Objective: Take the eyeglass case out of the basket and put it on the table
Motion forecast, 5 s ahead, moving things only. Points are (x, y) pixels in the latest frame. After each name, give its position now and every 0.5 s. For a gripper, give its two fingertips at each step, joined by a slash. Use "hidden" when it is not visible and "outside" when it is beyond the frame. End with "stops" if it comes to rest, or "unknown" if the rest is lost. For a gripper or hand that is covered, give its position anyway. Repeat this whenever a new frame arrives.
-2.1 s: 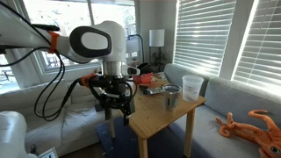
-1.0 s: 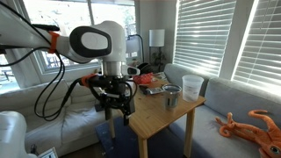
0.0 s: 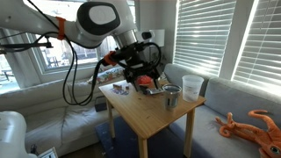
gripper: (158, 88)/(140, 91) (167, 61)/(151, 69) (166, 63)/(150, 69) (151, 68)/(137, 68) (151, 64)/(138, 64) (151, 65)/(139, 63) (153, 66)/(144, 63) (151, 70)/(144, 67) (150, 70)/(147, 69) (148, 68)/(148, 68) (148, 60)/(147, 59)

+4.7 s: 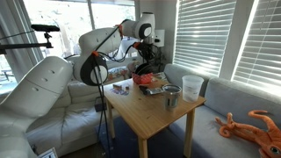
black eyeglass case: (144, 69) (144, 69) (144, 69) (144, 69) (143, 64) (143, 58) (140, 55) (134, 55) (128, 57) (121, 62) (116, 65)
gripper: (148, 63)/(148, 63) (149, 63)/(145, 61) (151, 65)/(146, 62) (154, 71)/(149, 67) (151, 70)/(149, 69) (153, 61)/(152, 60) (147, 54)/(146, 53) (136, 57)/(136, 56) (136, 58)/(136, 58) (128, 66)/(128, 66) (119, 67)/(119, 67)

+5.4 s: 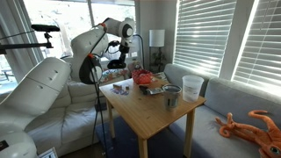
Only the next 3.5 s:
black eyeglass case: (116, 65) (122, 62) (127, 59) (141, 61) (155, 63) (163, 66) (159, 73) (156, 80)
gripper: (121, 68)/(121, 67) (126, 64)/(127, 64) (128, 64)/(128, 64) (130, 63)/(131, 63) (148, 60)/(150, 60) (159, 73)/(160, 73) (151, 80)/(152, 80) (145, 75)/(150, 78)

